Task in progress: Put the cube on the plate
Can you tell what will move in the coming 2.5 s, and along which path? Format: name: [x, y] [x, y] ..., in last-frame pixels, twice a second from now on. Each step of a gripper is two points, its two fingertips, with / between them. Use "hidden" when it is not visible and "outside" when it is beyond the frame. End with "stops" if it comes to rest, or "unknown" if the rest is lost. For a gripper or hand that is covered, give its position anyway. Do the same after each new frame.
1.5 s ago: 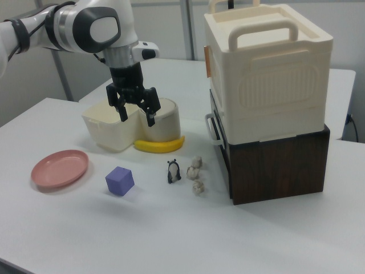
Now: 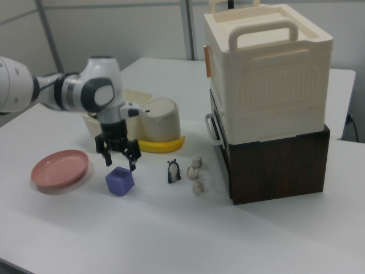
purple cube: [120, 181] [117, 180] [85, 159] [67, 160] [54, 166] [44, 170]
gripper: [133, 169]/[111, 165] [127, 183]/[112, 179] [94, 160]/[83, 156] [62, 160]/[50, 153] [68, 143]/[54, 138] [106, 117]/[87, 112]

